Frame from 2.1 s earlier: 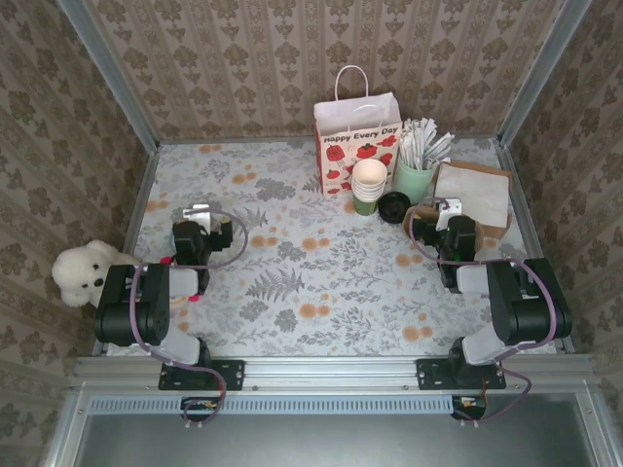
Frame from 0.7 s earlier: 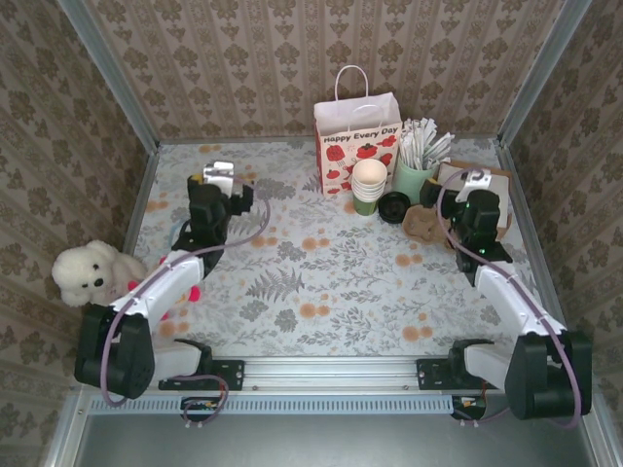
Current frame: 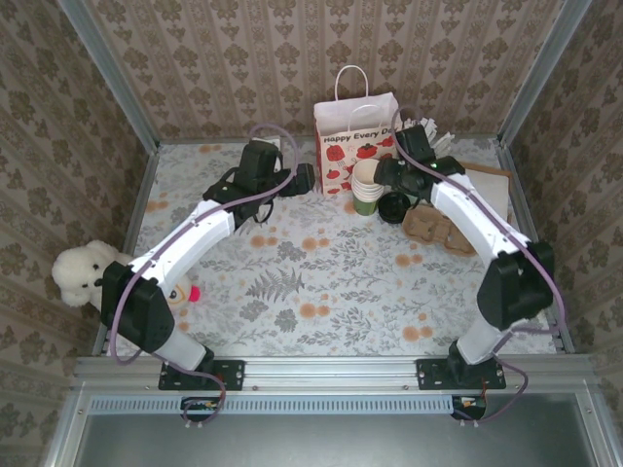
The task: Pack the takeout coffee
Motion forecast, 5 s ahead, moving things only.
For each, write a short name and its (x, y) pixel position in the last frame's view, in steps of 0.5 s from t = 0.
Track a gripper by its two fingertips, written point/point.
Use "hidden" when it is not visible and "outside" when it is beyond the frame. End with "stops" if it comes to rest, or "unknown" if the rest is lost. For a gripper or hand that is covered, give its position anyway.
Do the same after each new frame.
green paper cup: (369, 181) (369, 181) (368, 179) (366, 177) (365, 175) (357, 177) (354, 182) (353, 169) (347, 169) (321, 231) (319, 240)
stack of paper cups: (367, 190) (367, 190) (366, 188) (366, 186) (365, 184) (357, 187) (355, 192) (350, 195) stops
robot's left gripper: (272, 176)/(306, 173) (278, 190)/(310, 184) (281, 194)/(312, 188) (281, 194)/(312, 188) (284, 191)/(315, 185) (298, 183)/(326, 180) (314, 180)/(340, 182) (313, 180)/(337, 190) (280, 174)/(304, 172) (258, 203)/(285, 193) (274, 216)/(302, 208)
robot's right gripper: (383, 175)/(404, 181) (382, 174)/(393, 176) (385, 173)/(385, 173) (384, 168)/(385, 168) (382, 167)/(382, 167) (376, 168)/(376, 169) (371, 172)/(372, 172) (372, 164)/(372, 164) (367, 154)/(368, 154) (336, 222)/(336, 222) (335, 230)/(336, 230)

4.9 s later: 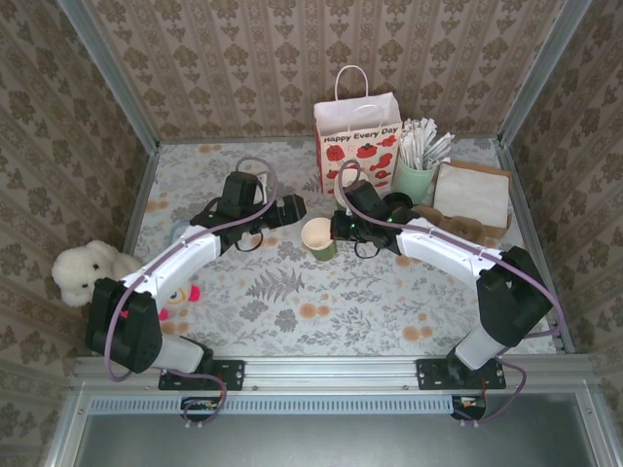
black cup lid: (394, 206) (394, 206) hidden (394, 206) (394, 206) (394, 206) (392, 206) (384, 203) (375, 199) (363, 185) (351, 173)
robot's left gripper: (274, 216)/(301, 208) (274, 216)/(302, 209) (270, 216)/(299, 207) (263, 221)/(292, 211) (263, 222)/(292, 212) (263, 222)/(292, 212) (262, 224)/(291, 214) (262, 223)/(292, 215) (282, 216)/(310, 216) (309, 185)/(334, 186) (329, 177)/(345, 177)
robot's right gripper: (335, 226)/(335, 226) (335, 227)/(351, 230) (377, 213)/(387, 229) (387, 216)/(393, 233) (393, 210)/(397, 225) (396, 211)/(399, 222) (397, 212)/(399, 220) (400, 211)/(402, 213) (401, 208)/(402, 209) (372, 196)/(373, 197) (358, 184)/(359, 185)

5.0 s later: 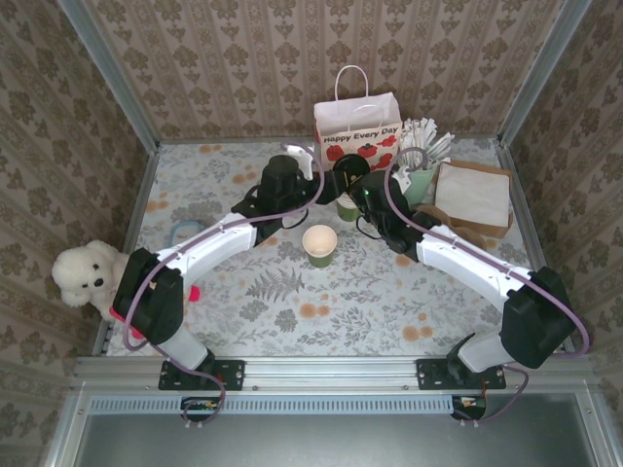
black cup lid: (350, 172) (345, 170) (341, 179) (339, 178) (338, 175) (319, 173) (300, 192) (291, 208) (288, 214) (290, 212) (295, 207)
robot's left gripper: (330, 176)/(345, 177) (331, 170)/(335, 171) (326, 176)/(331, 178) (331, 180)/(336, 182) (294, 173)/(313, 186) (240, 165)/(262, 167) (264, 161)/(278, 175) (277, 182)/(281, 205) (281, 190)/(282, 206) (284, 202)/(284, 207) (277, 192)/(277, 192)
robot's right gripper: (358, 184)/(359, 185) (358, 173)/(376, 184) (354, 164)/(371, 152) (349, 176)/(354, 172) (350, 167)/(351, 165) (325, 163)/(326, 160) (302, 186)/(302, 184) (293, 203)/(293, 201) (288, 208)/(289, 206) (287, 209)/(287, 207) (294, 208)/(294, 172)

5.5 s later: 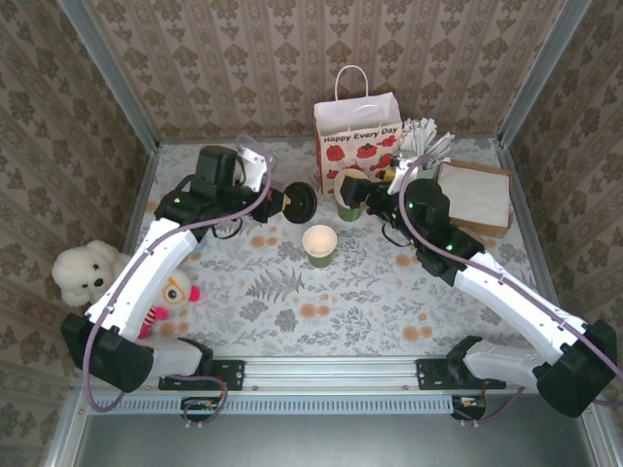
black cup lid: (300, 202) (306, 214) (312, 225) (317, 236) (317, 238) (318, 239) (319, 240) (319, 240) (318, 240) (320, 244) (322, 249)
robot's left gripper: (284, 199)/(284, 199) (300, 234)/(300, 234) (301, 231)/(302, 231) (305, 233)/(305, 233) (305, 235)/(305, 235) (306, 235)/(306, 235) (308, 237)/(308, 237) (307, 241)/(307, 241) (306, 234)/(306, 234) (317, 242)/(317, 243) (317, 243)/(317, 243)
robot's right gripper: (346, 175)/(379, 173) (351, 217)/(372, 236) (340, 234)/(358, 247) (335, 236)/(351, 246) (333, 239)/(348, 248) (333, 239)/(348, 248) (335, 241)/(349, 249) (336, 246)/(348, 253) (346, 232)/(359, 243) (341, 238)/(352, 249) (337, 243)/(348, 253)

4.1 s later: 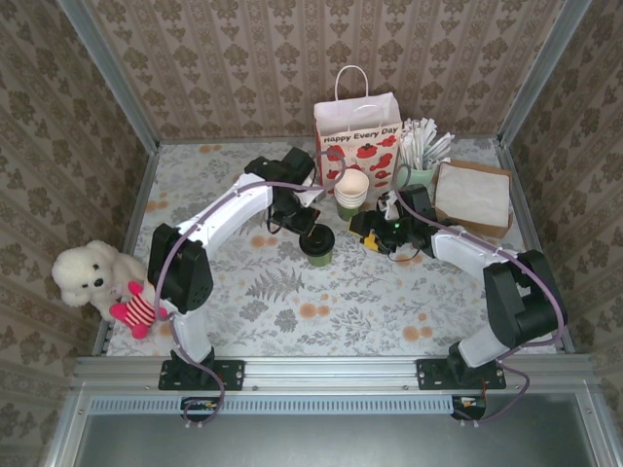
green paper cup: (317, 246) (321, 251) (324, 257) (325, 257) (325, 247) (323, 239) stops
black cup lid: (317, 239) (320, 245) (323, 250) (324, 250) (323, 239) (321, 231) stops
robot's left gripper: (306, 233)/(306, 233) (317, 243)/(317, 243) (317, 244)/(317, 244) (316, 244)/(316, 244) (311, 236)/(311, 236) (307, 227)/(307, 227) stops
robot's right gripper: (347, 230)/(360, 241) (340, 241)/(350, 251) (338, 244)/(348, 254) (337, 243)/(348, 253) (339, 240)/(357, 252) (329, 243)/(347, 245) (328, 241)/(347, 243) (325, 241)/(343, 241) (326, 245)/(346, 246) (325, 241)/(344, 241) (324, 241)/(344, 240)

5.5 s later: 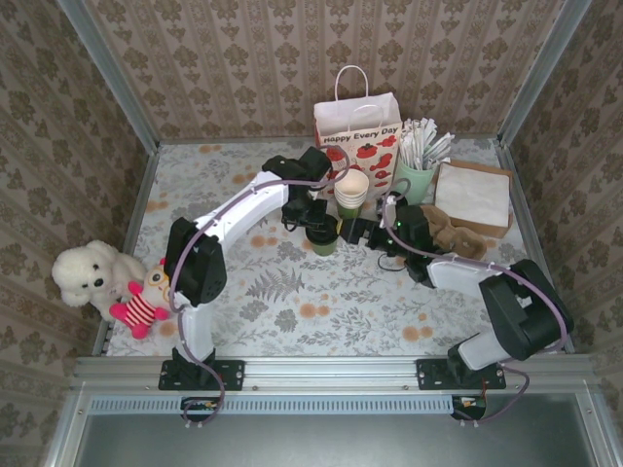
green paper cup: (323, 236) (331, 247) (336, 252) (337, 252) (336, 250) (321, 239) (317, 225) (316, 211) (315, 200) stops
black cup lid: (322, 230) (331, 241) (336, 246) (337, 246) (336, 245) (320, 233) (316, 218) (316, 203) (315, 192) stops
robot's left gripper: (311, 226)/(311, 226) (324, 236)/(324, 236) (327, 237)/(327, 237) (330, 239)/(330, 239) (326, 238)/(326, 238) (307, 228)/(307, 228) (303, 212)/(303, 212) (303, 195)/(307, 195) (300, 191)/(307, 191) stops
robot's right gripper: (339, 225)/(358, 229) (343, 229)/(359, 241) (345, 228)/(361, 245) (342, 232)/(358, 245) (353, 217)/(374, 229) (390, 209)/(416, 225) (405, 211)/(433, 227) (422, 214)/(450, 233) (436, 218)/(462, 240) (435, 221)/(460, 243) (434, 223)/(459, 245)

